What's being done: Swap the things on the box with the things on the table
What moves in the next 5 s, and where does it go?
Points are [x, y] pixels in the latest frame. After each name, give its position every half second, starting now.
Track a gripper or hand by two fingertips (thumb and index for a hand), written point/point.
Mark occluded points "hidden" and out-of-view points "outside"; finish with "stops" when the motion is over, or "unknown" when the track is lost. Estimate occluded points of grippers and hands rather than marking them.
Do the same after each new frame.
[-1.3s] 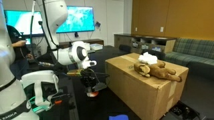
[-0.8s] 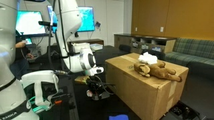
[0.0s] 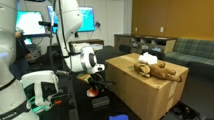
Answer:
red plush radish with green leaves: [95, 90] [95, 90] [95, 90] [95, 90] [95, 90] [95, 90] [95, 87] [95, 81] [101, 64] [110, 50] [117, 48]
human hand on the left: [20, 32]/[22, 34] [18, 36]/[19, 37] [26, 40]/[28, 41] [27, 41]/[30, 42] [27, 41]/[30, 42] [27, 41]/[30, 42] outside [26, 19]/[29, 20] [24, 10]/[27, 12] [30, 11]/[32, 13] [34, 13]/[37, 15]
human hand on the right: [31, 55]/[33, 57] [31, 55]/[33, 57] [31, 55]/[33, 57] [32, 55]/[34, 57] [32, 55]/[34, 57] [33, 55]/[35, 57] [34, 56]/[36, 58] [36, 55]/[38, 57] [36, 55]/[38, 58] [35, 56]/[37, 59] [34, 57]/[36, 60]
gripper: [102, 93]/[95, 90] [94, 90]/[87, 87] [93, 88]/[86, 84] [93, 89]/[86, 85] [93, 91]/[87, 88] [92, 91]/[90, 91] [91, 89]/[90, 89] [92, 79]/[91, 79] [100, 61]/[99, 61] [108, 48]/[107, 48] [115, 45]/[114, 45]

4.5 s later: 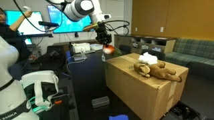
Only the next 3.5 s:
red plush radish with green leaves: [110, 50] [117, 48] [122, 48] [125, 52] [126, 55] stops
human hand on the left: [29, 11]/[32, 13] [34, 13]/[36, 15] [37, 17]/[40, 18] [38, 18]/[41, 20] [34, 13]/[37, 15] [32, 10]/[35, 12] outside outside
gripper: [108, 48]/[107, 48] [115, 45]/[114, 45] [120, 46]/[119, 46] [121, 51]/[120, 51] [127, 57]/[123, 57] [131, 51]/[123, 52] [132, 40]/[121, 42] [124, 39]/[113, 40]

